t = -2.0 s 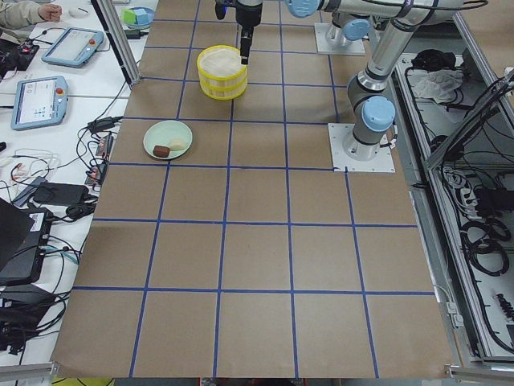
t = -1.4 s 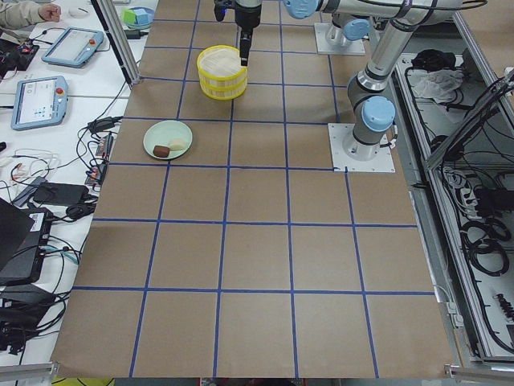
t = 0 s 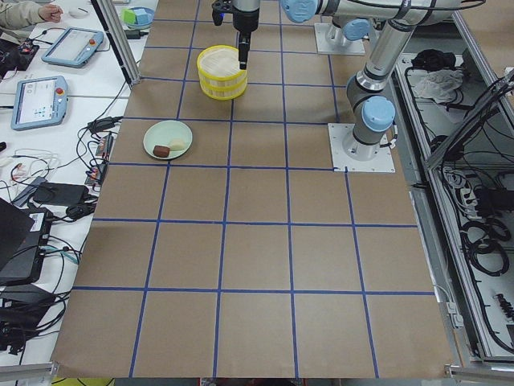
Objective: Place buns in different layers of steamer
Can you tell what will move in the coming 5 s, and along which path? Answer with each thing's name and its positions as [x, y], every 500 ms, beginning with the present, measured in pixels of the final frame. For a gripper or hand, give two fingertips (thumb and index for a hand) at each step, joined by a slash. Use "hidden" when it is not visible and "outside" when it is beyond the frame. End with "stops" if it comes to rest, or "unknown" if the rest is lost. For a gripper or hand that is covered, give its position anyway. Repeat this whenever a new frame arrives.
white bun: [177, 145] [177, 145] [177, 145] [177, 145] [177, 145] [177, 145] [177, 145] [177, 145] [178, 137] [180, 127] [186, 108]
yellow steamer layer with white liner: [222, 66] [222, 66] [222, 66] [222, 66] [222, 66] [222, 66] [222, 66] [222, 66] [222, 65] [223, 59] [230, 36]
human hand: [59, 7]/[62, 12] [57, 8]/[60, 12] [55, 8]/[58, 12] [50, 8]/[53, 11] [45, 7]/[49, 10] [43, 7]/[47, 10] stops
robot's left gripper: [243, 72]/[244, 56] [223, 84]/[226, 68] [201, 105]/[204, 89] [183, 124]/[185, 107] [175, 139]/[177, 124] [173, 148]/[175, 132] [175, 151]/[177, 136] [175, 148]/[176, 143] [174, 142]/[175, 139] [180, 130]/[180, 128] [183, 117]/[184, 115]
robot's right gripper: outside outside outside outside outside [230, 15]/[231, 4] [224, 43]/[226, 32] [225, 54]/[228, 43] [225, 54]/[227, 47] [225, 48]/[226, 47] [229, 26]/[229, 26]

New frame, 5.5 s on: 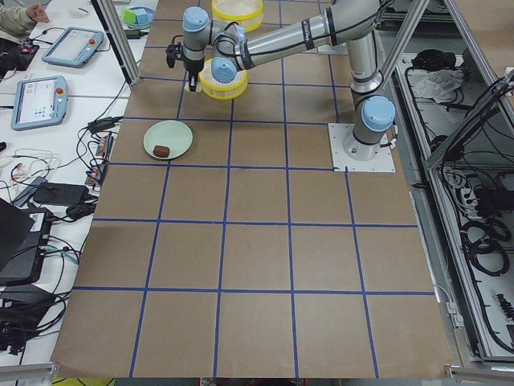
white bun: [193, 87] [206, 68] [216, 66] [224, 66] [225, 69] [225, 70] hidden hidden hidden hidden hidden
yellow steamer layer with white liner: [238, 11] [242, 4] [243, 2] [243, 1] [243, 1] [242, 5] [233, 27] [224, 49] [222, 57] [221, 62] [221, 63]
robot's left gripper: [192, 93]/[192, 91] [205, 73]/[206, 71] [224, 66]/[224, 63] [225, 70]/[228, 56] [223, 70]/[226, 53] [214, 74]/[218, 58] [197, 92]/[200, 75] [186, 116]/[191, 101] [175, 133]/[181, 118] [168, 145]/[173, 130] [160, 148]/[166, 134]
robot's right gripper: outside outside outside outside outside outside [239, 1]/outside [229, 33]/[229, 32] [226, 45]/[227, 44] [226, 49]/[227, 48] [227, 50]/[227, 49]

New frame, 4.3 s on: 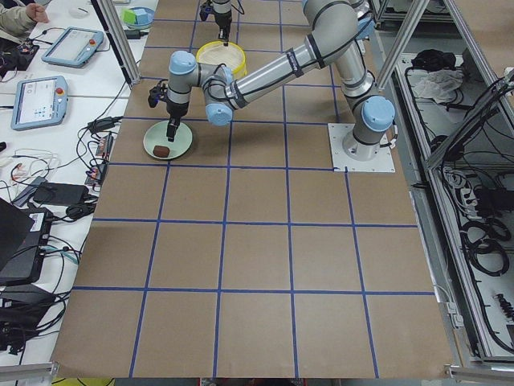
brown bun: [161, 151] [161, 151] [161, 151] [161, 151] [161, 151] [159, 148] [162, 134] [167, 115] [174, 97] [182, 81] [195, 72]
yellow steamer layer with white liner: [221, 61] [221, 63] [222, 64] [222, 65] [222, 65] [223, 66] [225, 67] stops
robot's left gripper: [171, 141]/[177, 126] [164, 146]/[169, 132] [159, 150]/[165, 135] [157, 155]/[162, 141] [158, 158]/[163, 145] [158, 153]/[159, 150] [159, 138]/[159, 136] [165, 119]/[166, 118] [172, 102]/[172, 100] [179, 86]/[180, 84] [193, 69]/[193, 68]
robot's right gripper: [226, 47]/[227, 46] [227, 50]/[227, 49] [227, 51]/[227, 50] [228, 51]/[228, 50] [227, 55]/[230, 45] [229, 53]/[229, 50] [230, 53]/[230, 52] [231, 54]/[231, 53] [232, 57]/[233, 52] [233, 42]/[236, 30] [244, 7]/outside

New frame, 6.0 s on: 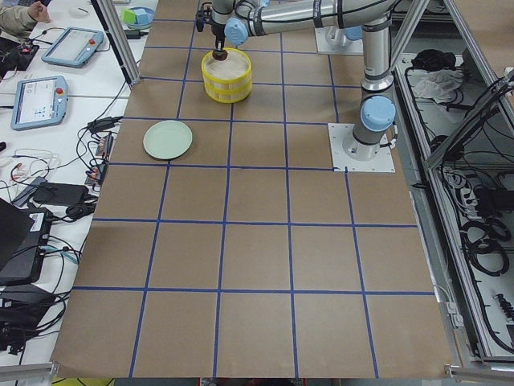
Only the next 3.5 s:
brown bun: [219, 55] [223, 59] [225, 63] [224, 65] [222, 67] stops
robot's left gripper: [218, 59]/[218, 57] [223, 58]/[223, 54] [224, 59]/[226, 44] [222, 60]/[223, 45] [222, 63]/[223, 47] [225, 67]/[226, 51] [227, 72]/[227, 55] [232, 78]/[232, 62]

